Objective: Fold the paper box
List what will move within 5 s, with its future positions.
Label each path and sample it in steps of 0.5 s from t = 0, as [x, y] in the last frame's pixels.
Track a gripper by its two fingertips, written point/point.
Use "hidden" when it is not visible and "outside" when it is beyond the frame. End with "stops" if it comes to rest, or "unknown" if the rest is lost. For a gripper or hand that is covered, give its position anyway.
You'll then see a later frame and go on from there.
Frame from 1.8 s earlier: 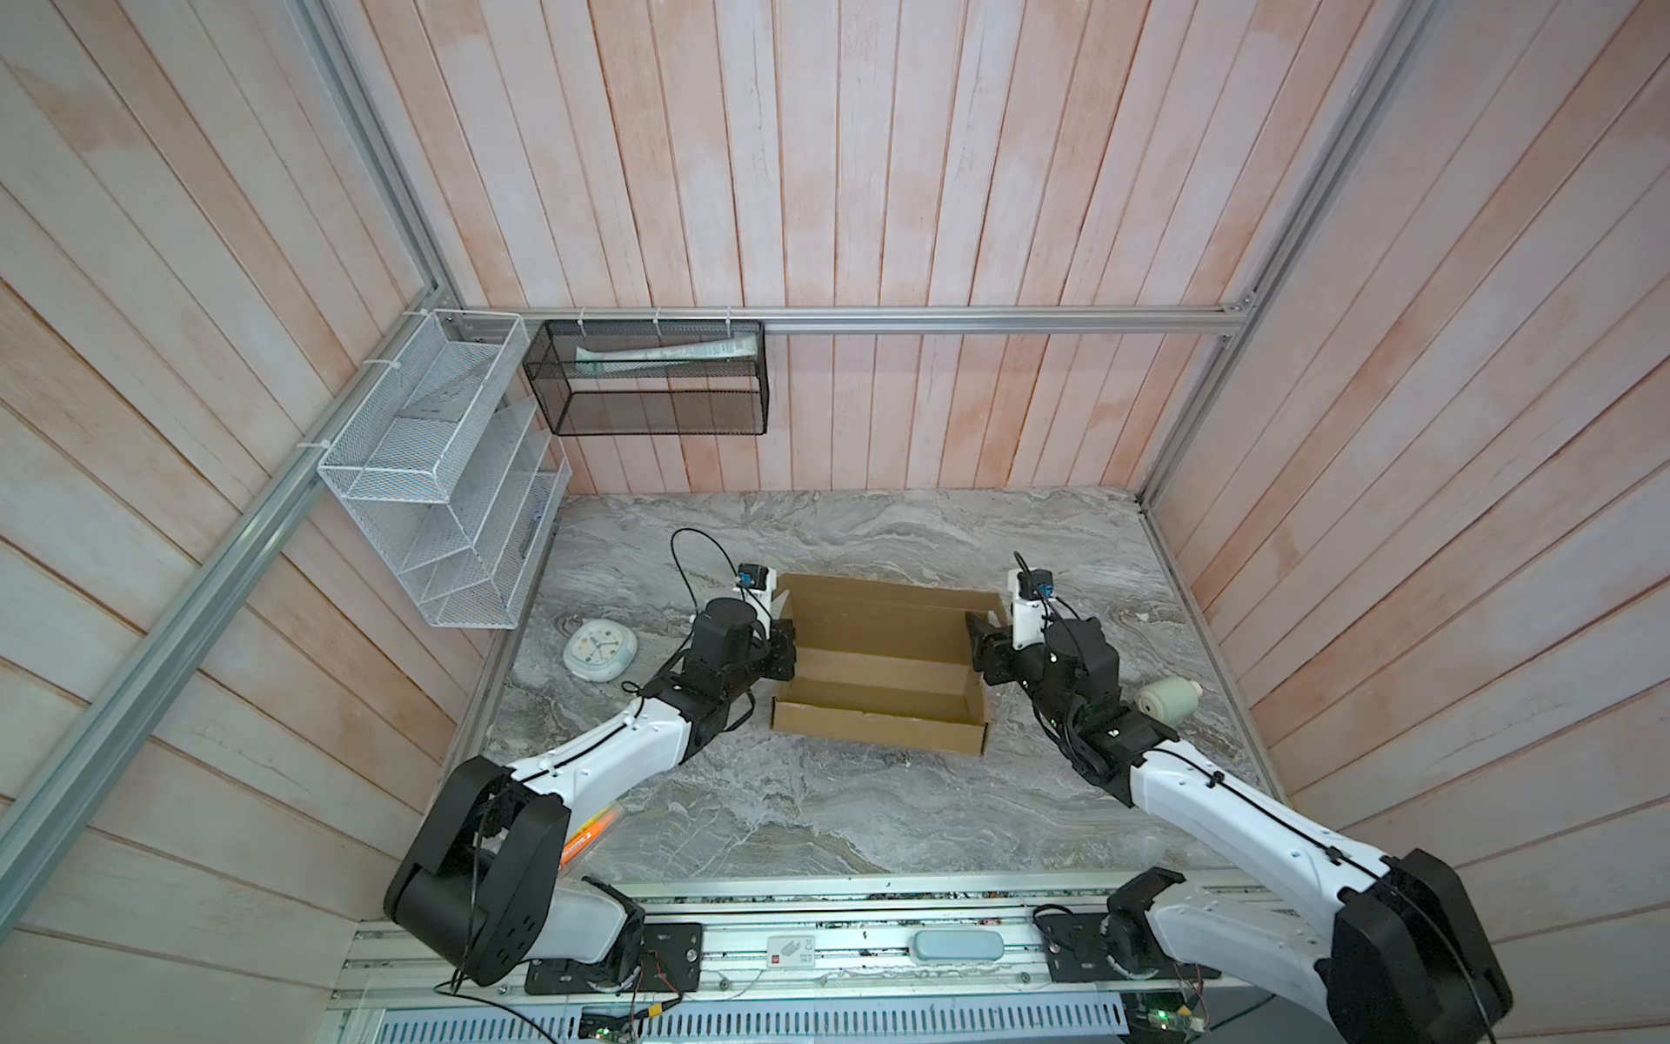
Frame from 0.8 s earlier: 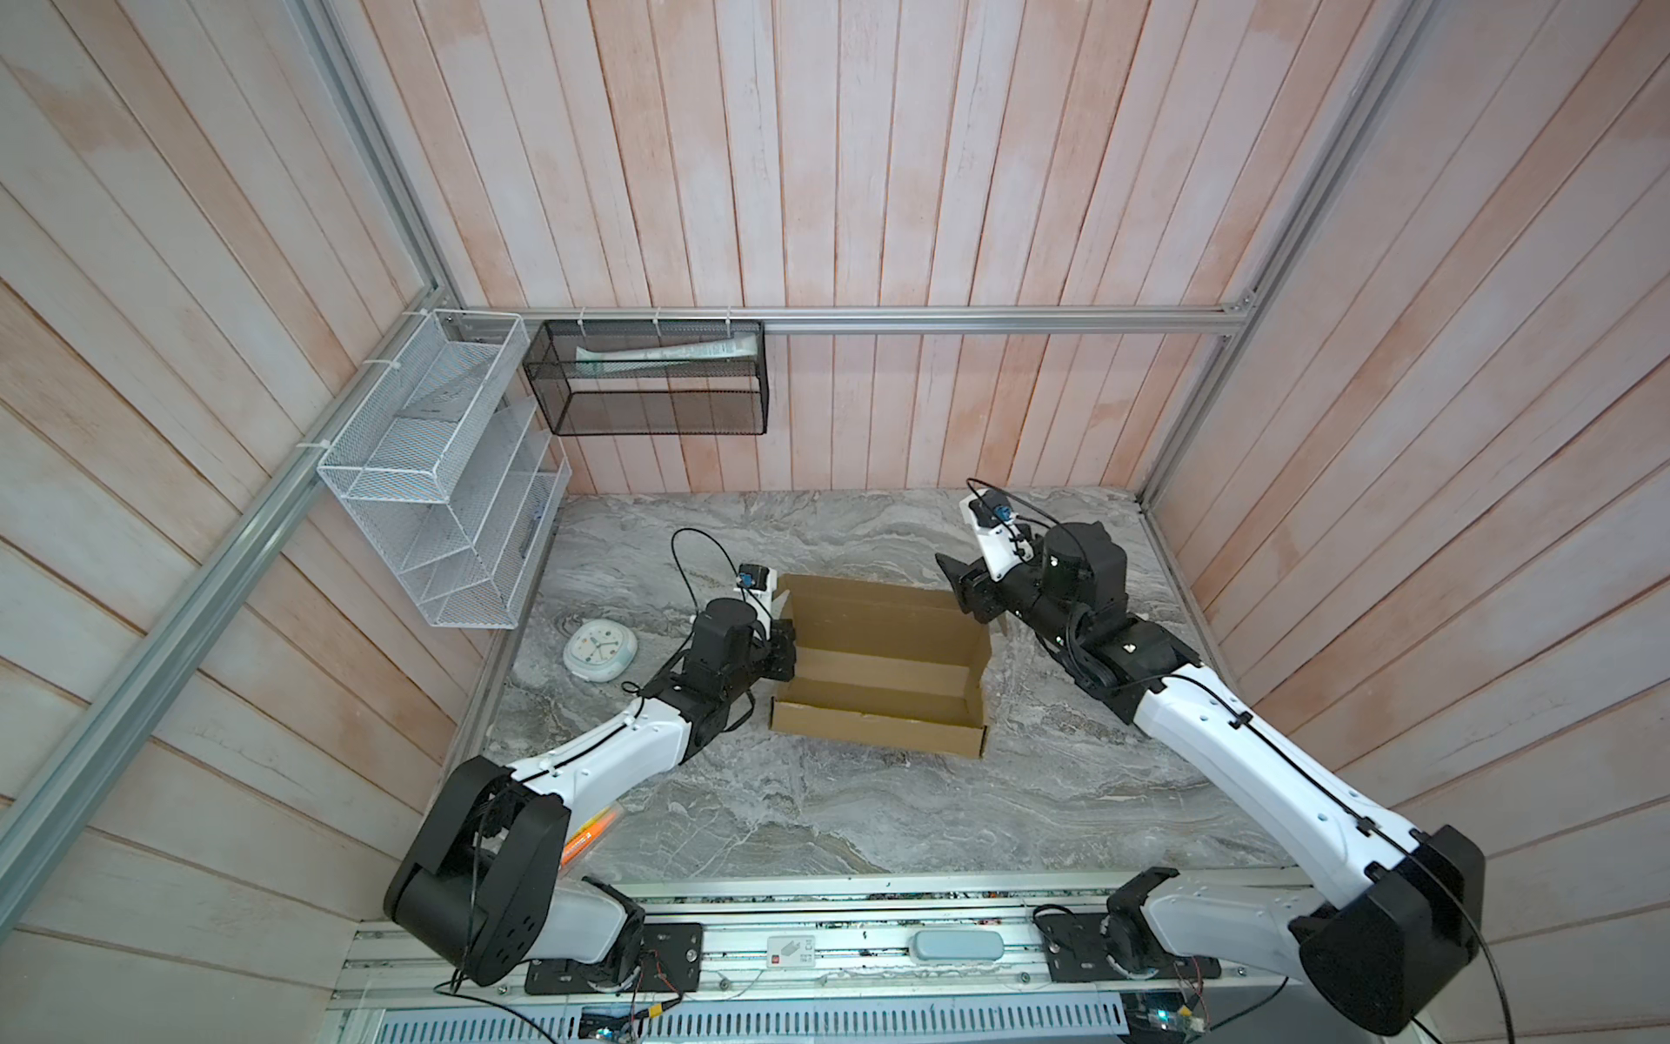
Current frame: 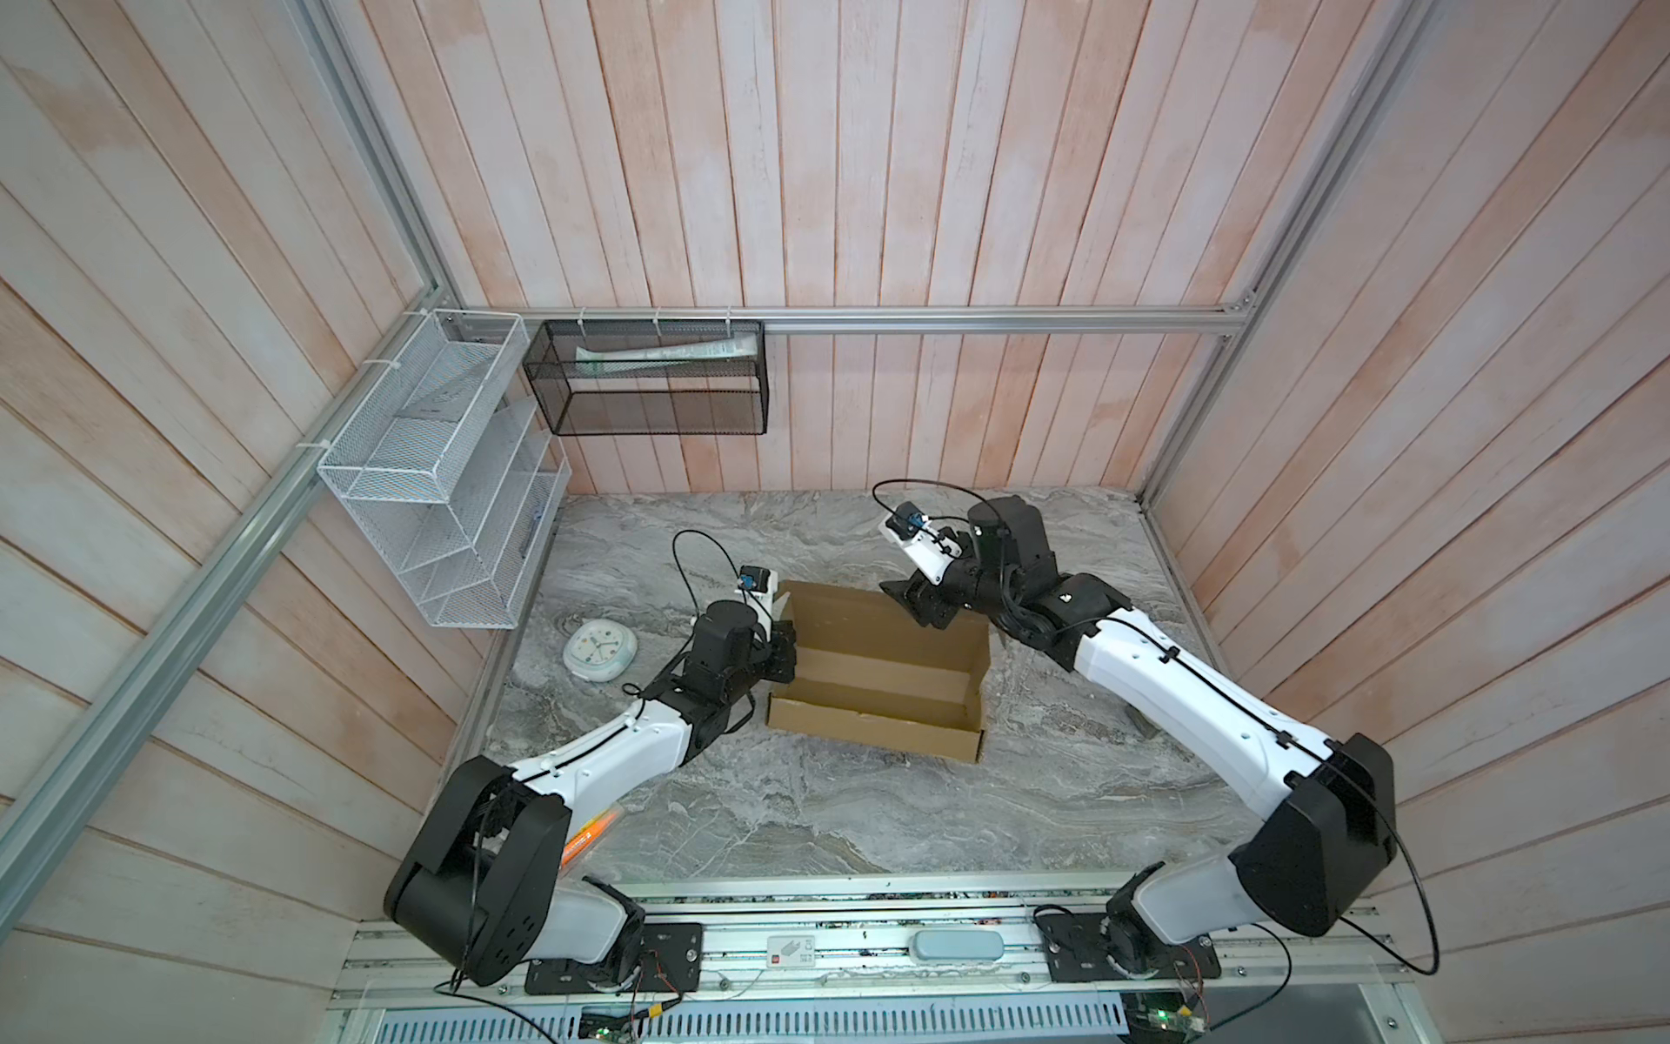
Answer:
robot's left gripper: [790, 626]/[790, 626] [790, 627]/[790, 627] [790, 626]/[790, 626] [789, 628]/[789, 628] [789, 632]/[789, 632] [787, 639]/[787, 639] [781, 640]/[781, 640] [774, 637]/[784, 638] [762, 637]/[781, 638] [744, 638]/[765, 638] [778, 744]/[793, 741]
robot's right gripper: [881, 587]/[908, 551] [868, 599]/[892, 564] [861, 596]/[885, 559] [857, 603]/[878, 569] [855, 616]/[866, 595] [855, 629]/[860, 619] [851, 626]/[852, 624] stops

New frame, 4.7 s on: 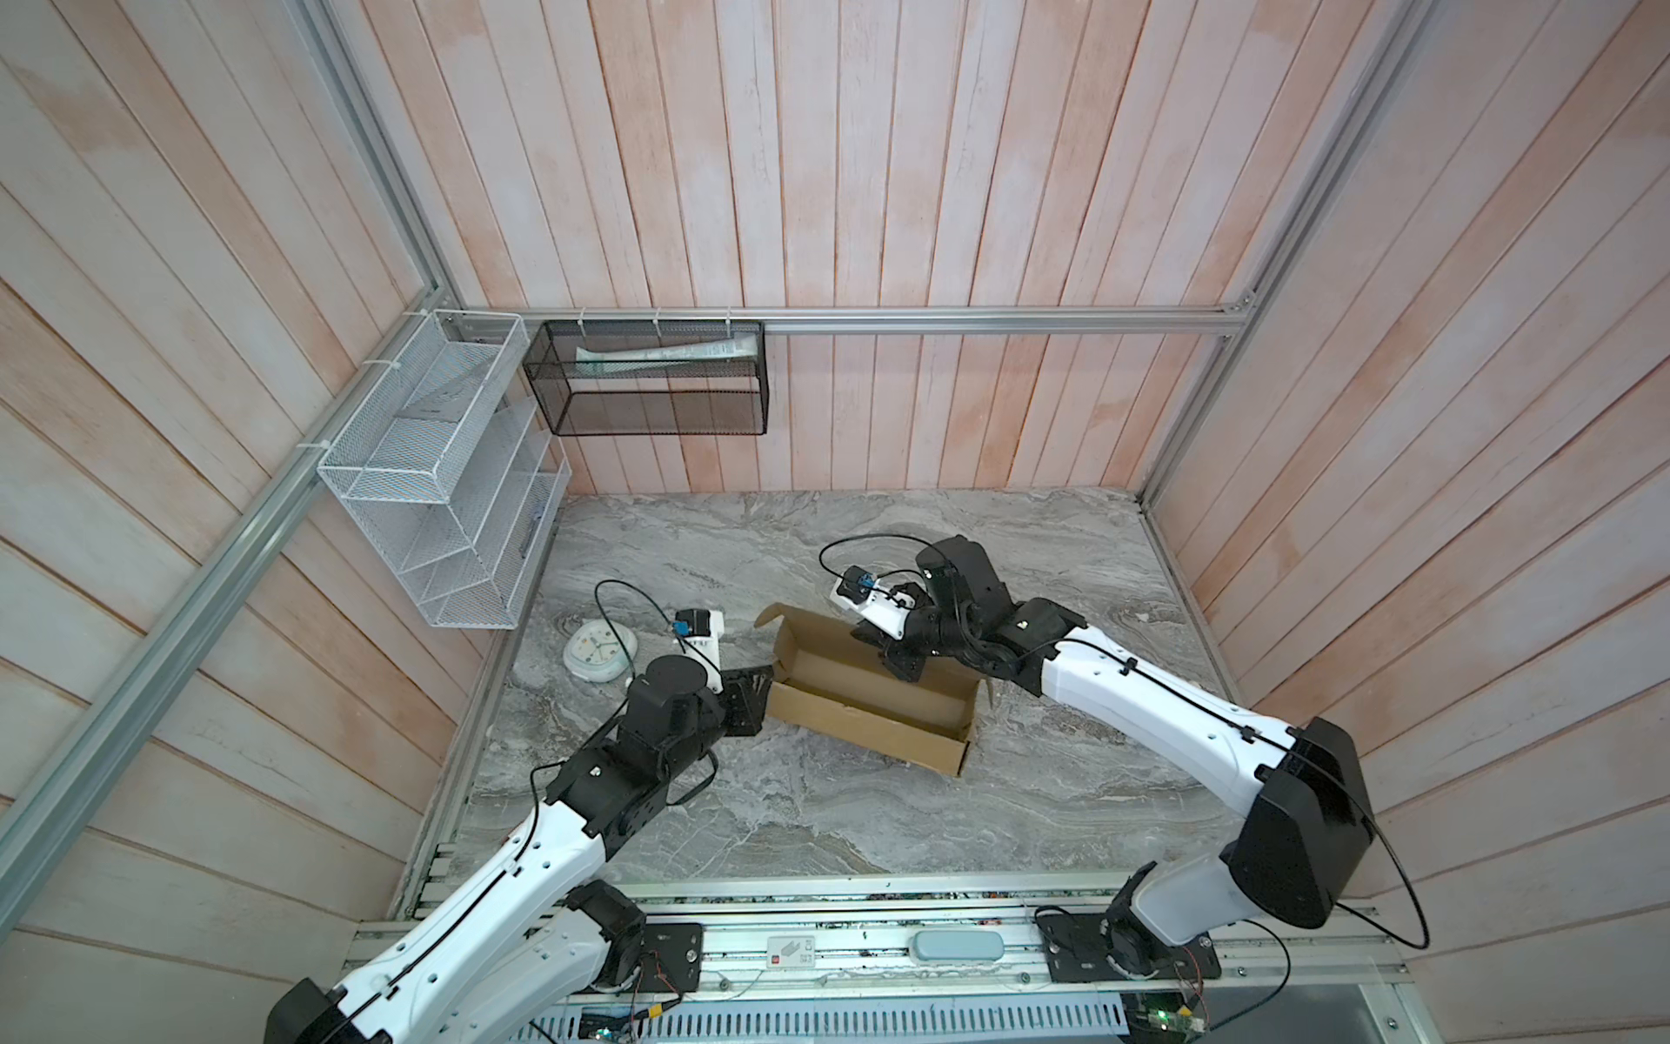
robot's left gripper: [753, 673]/[772, 672] [795, 759]/[807, 757] [821, 746]/[829, 744] [825, 743]/[832, 740] [826, 745]/[832, 743] [804, 759]/[809, 757] [764, 760]/[775, 757] [744, 720]/[756, 720] [738, 708]/[750, 708] [738, 709]/[750, 709] [717, 704]/[733, 702]
robot's right gripper: [854, 634]/[854, 633] [851, 637]/[852, 635] [842, 646]/[843, 645] [837, 677]/[842, 663] [840, 710]/[851, 680] [851, 693]/[868, 667] [903, 681]/[941, 669] [942, 701]/[986, 706] [954, 727]/[997, 736] [956, 729]/[993, 739] [951, 729]/[978, 736]

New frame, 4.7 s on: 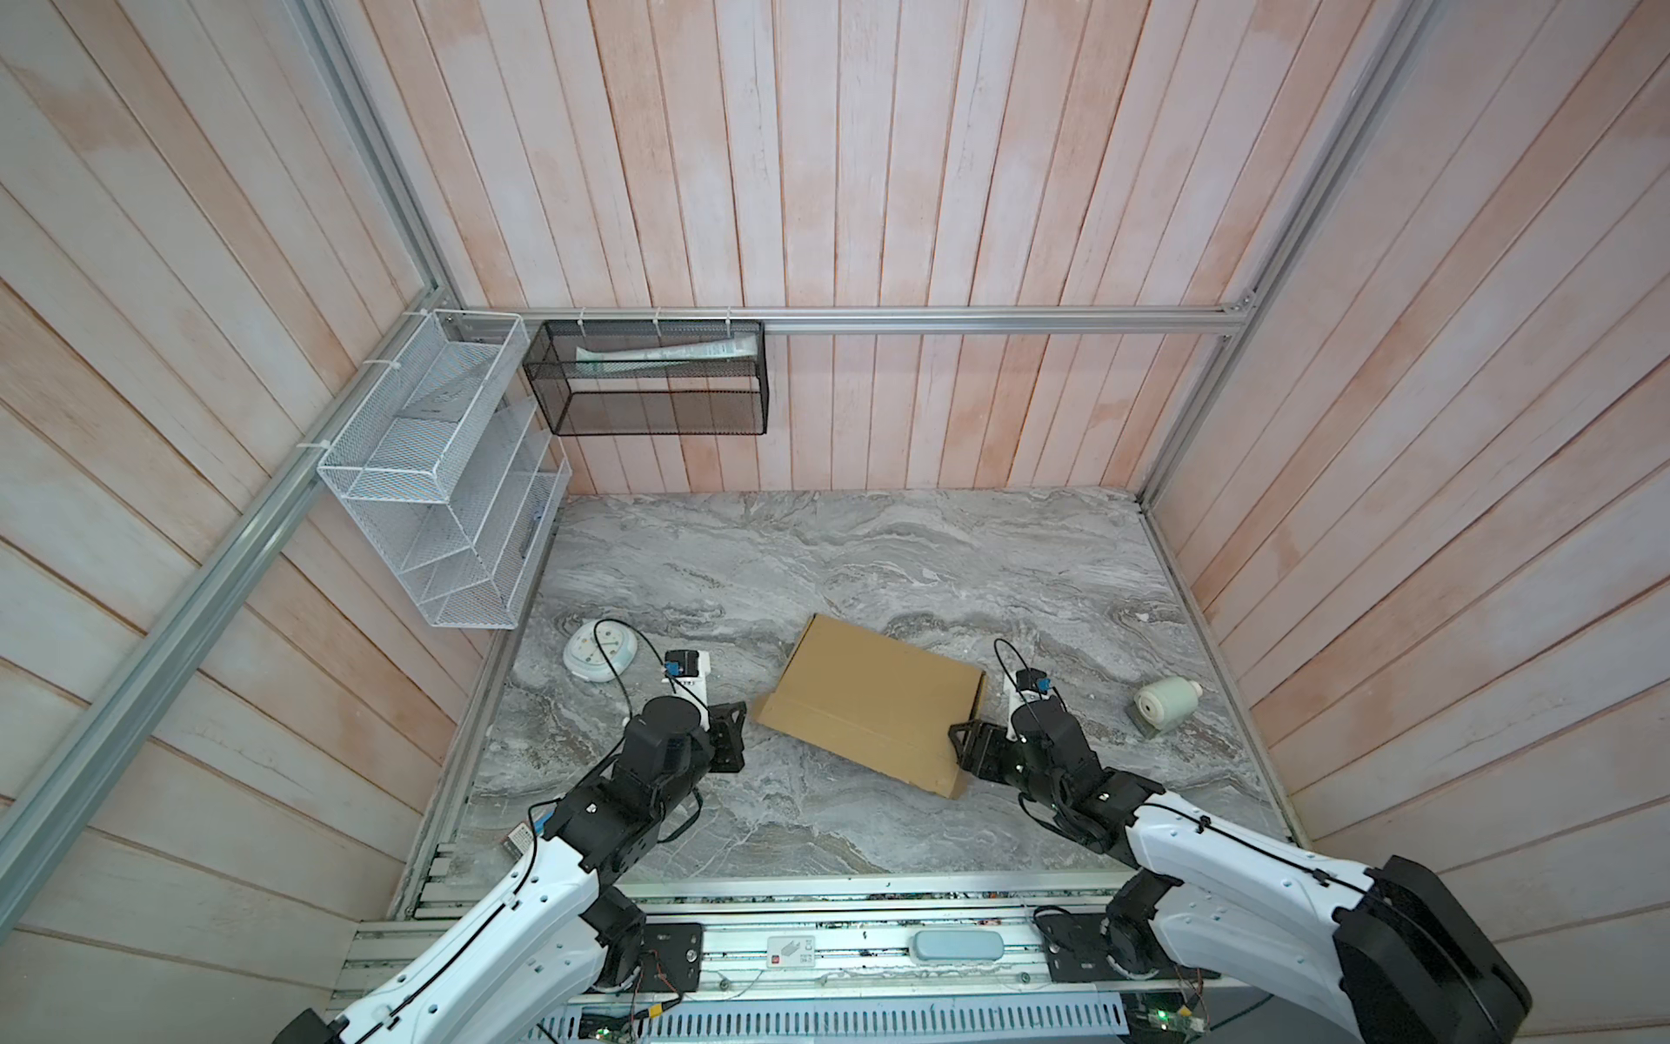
robot's right gripper: [953, 729]/[986, 738] [948, 724]/[969, 729] [935, 704]/[948, 705] [932, 702]/[943, 702] [932, 702]/[941, 702] [930, 702]/[944, 702] [930, 684]/[961, 686] [927, 698]/[953, 707] [919, 704]/[945, 719] [913, 703]/[935, 720] [915, 691]/[931, 704]

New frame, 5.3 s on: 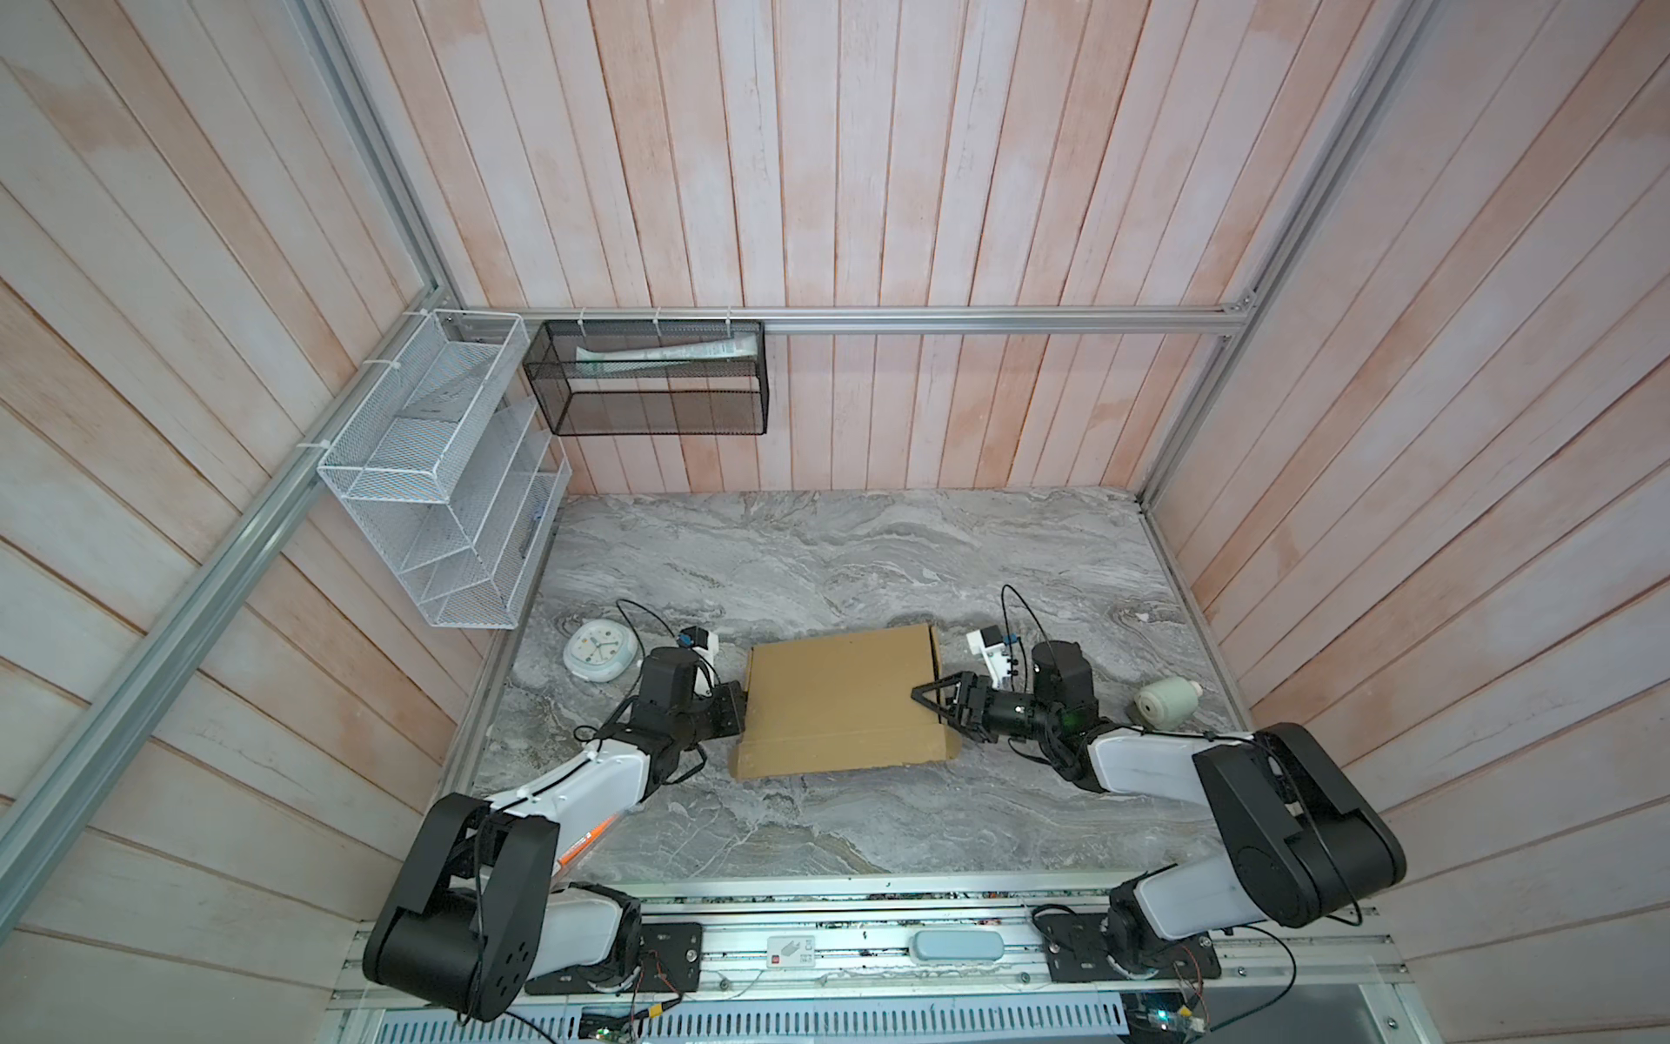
brown cardboard box: [848, 702] [850, 698] [853, 699] [853, 695] [853, 694] [858, 689] [877, 673] [896, 653] stops
robot's left gripper: [746, 698]/[746, 698] [754, 693]/[754, 693] [758, 691]/[758, 691] [755, 689]/[759, 689] [739, 676]/[756, 674] [710, 643]/[742, 640] [718, 656]/[756, 654] [739, 645]/[776, 648] [767, 644]/[796, 654] [779, 652]/[801, 662] [788, 650]/[802, 660]
robot's right gripper: [913, 694]/[927, 708] [906, 693]/[919, 706] [898, 696]/[911, 710] [897, 694]/[908, 706] [897, 693]/[907, 704] [901, 686]/[910, 695] [925, 669]/[932, 677] [951, 650]/[955, 658] [959, 648]/[958, 653] [959, 642]/[956, 645] [959, 636]/[955, 637]

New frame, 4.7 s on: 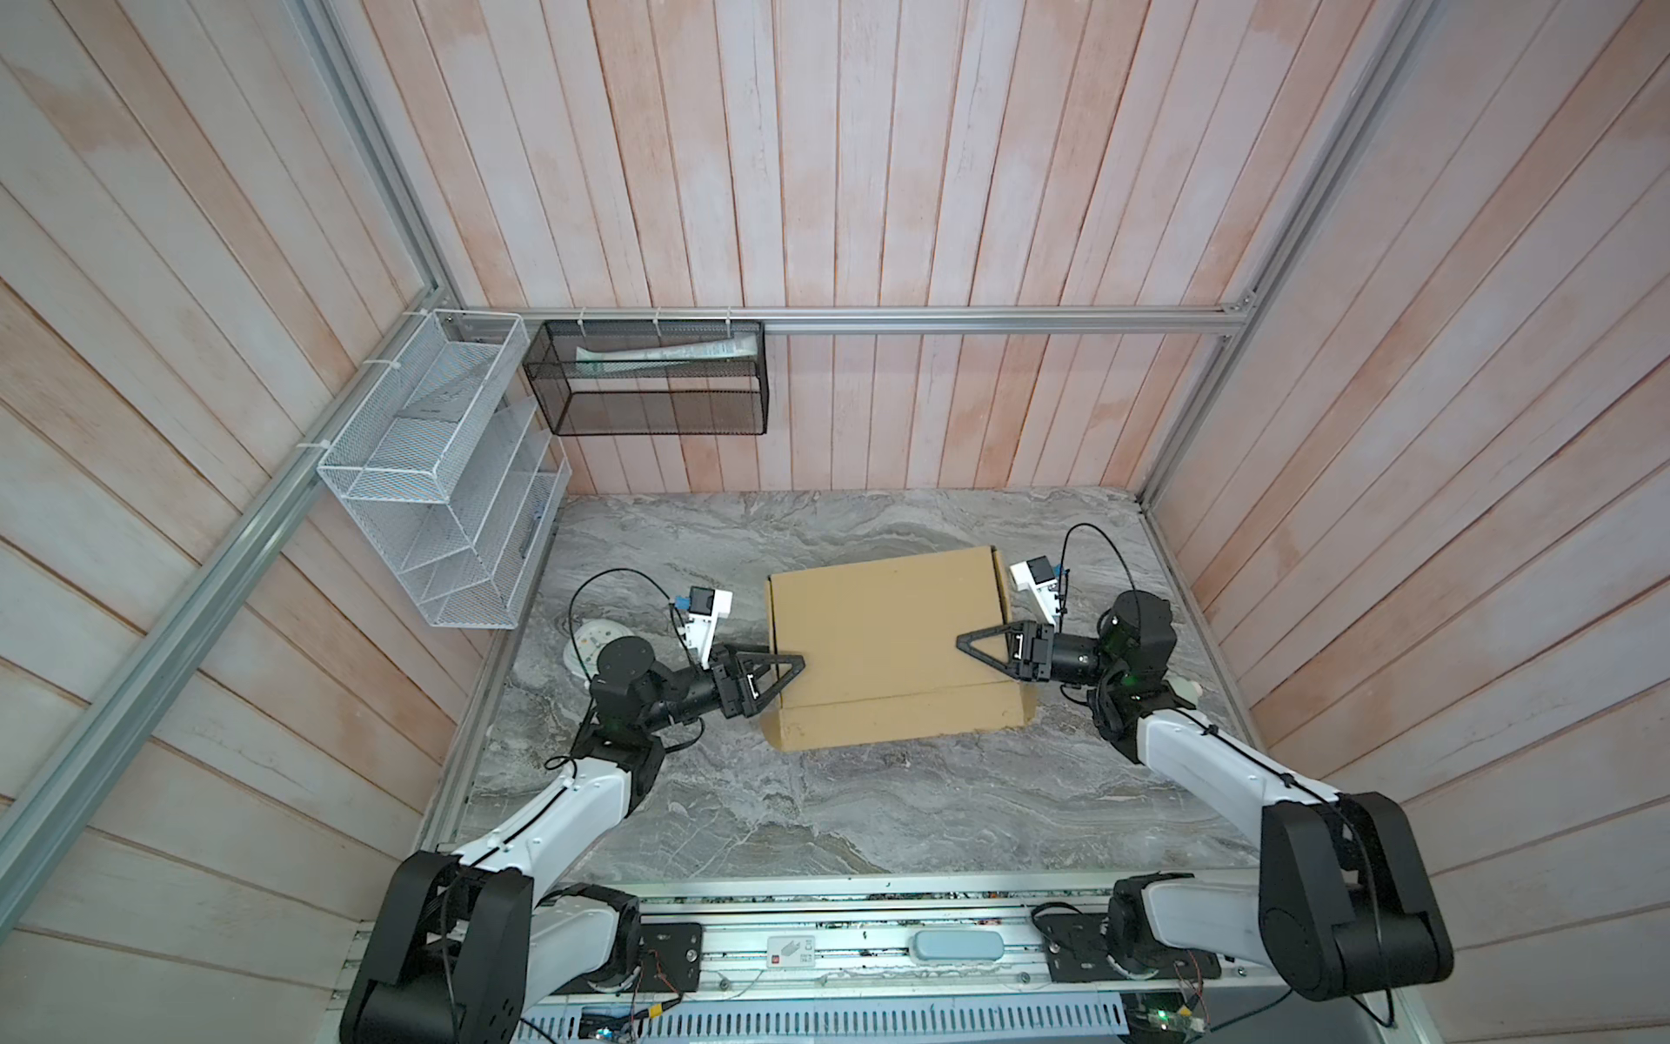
brown cardboard box: [895, 650] [890, 642] [879, 637] [874, 634] [864, 628] [860, 626] [859, 626] [858, 626] [844, 625] [823, 631] [813, 646]
robot's left gripper: [784, 651]/[802, 662] [789, 651]/[802, 660] [793, 652]/[805, 659] [801, 655]/[811, 660] [798, 648]/[807, 650] [796, 645]/[803, 646] [797, 641]/[801, 642] [794, 640]/[797, 640] [784, 641]/[787, 639] [760, 652]/[764, 642] [758, 676]/[762, 661]
robot's right gripper: [959, 641]/[955, 643] [956, 632]/[952, 634] [946, 626]/[942, 628] [937, 624]/[933, 626] [927, 619]/[924, 621] [924, 617]/[920, 618] [923, 615]/[919, 617] [941, 616]/[936, 618] [973, 610]/[969, 607] [993, 616]/[1005, 602] [984, 627]/[1006, 609]

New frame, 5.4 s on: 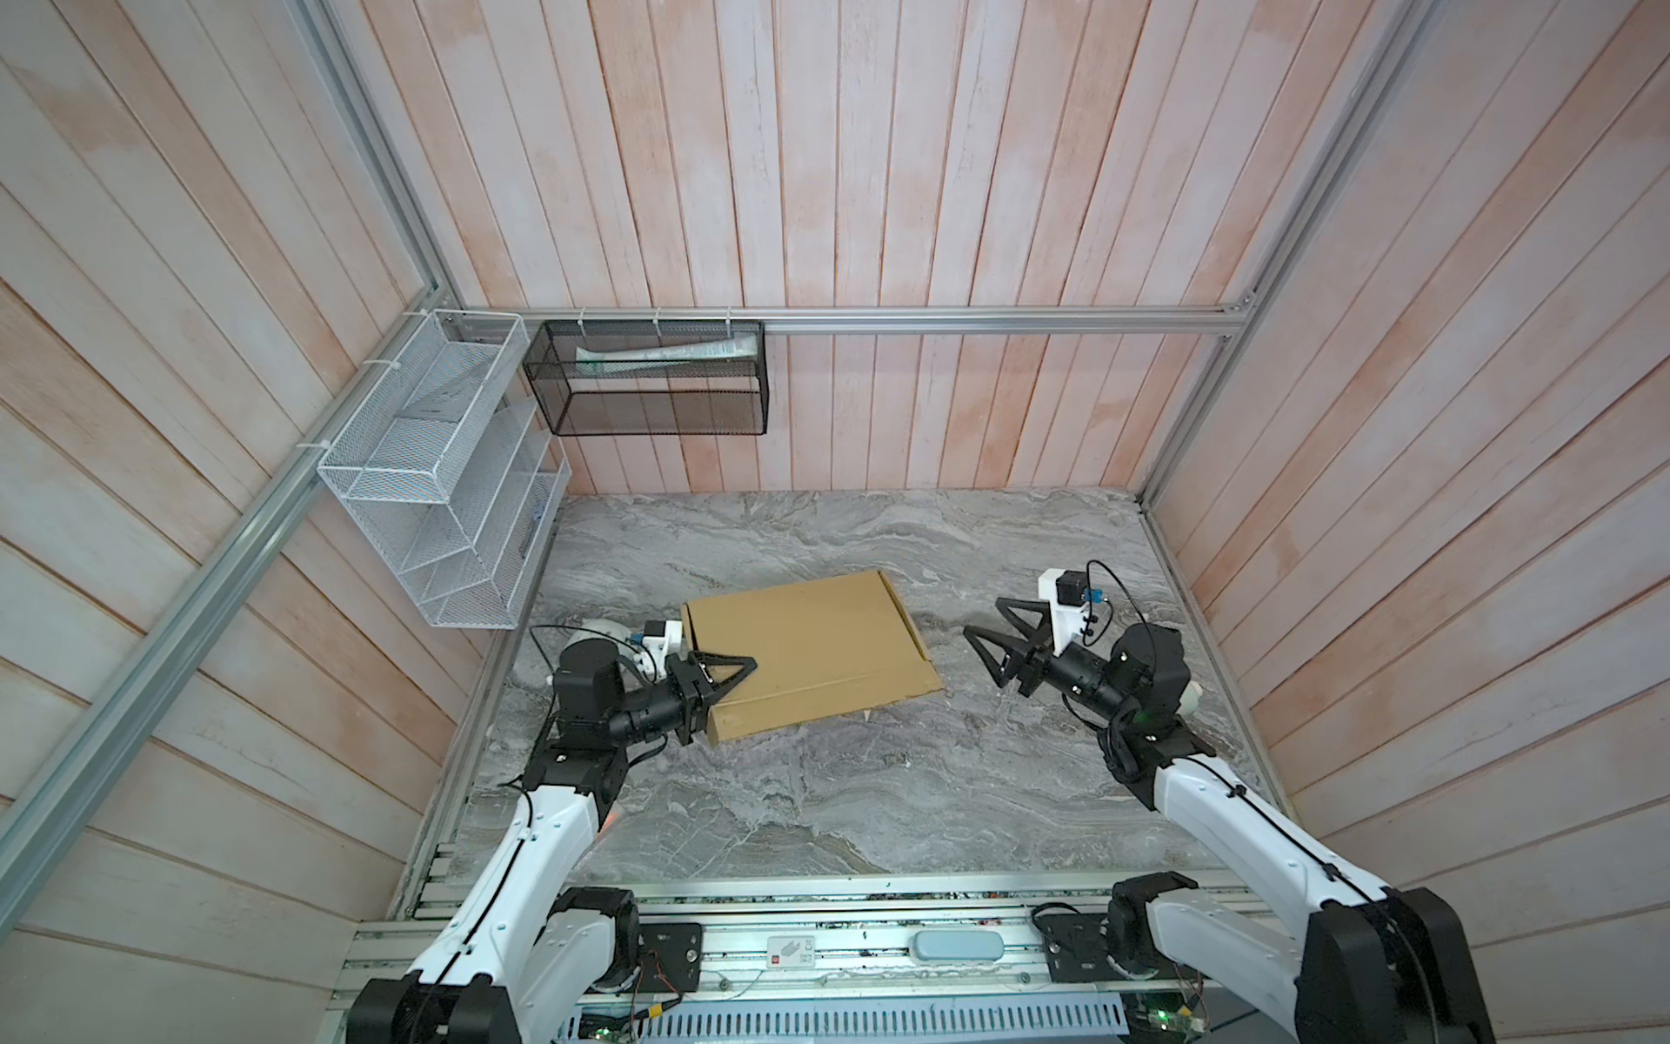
brown cardboard box: [806, 652] [793, 642] [796, 652] [789, 681] [788, 674] [787, 679] stops
robot's right gripper: [967, 628]/[996, 603] [960, 641]/[995, 616] [955, 660]/[991, 634] [915, 723]/[941, 676] [898, 751]/[919, 697] [891, 745]/[913, 691] [862, 749]/[879, 691] [848, 748]/[863, 692] stops

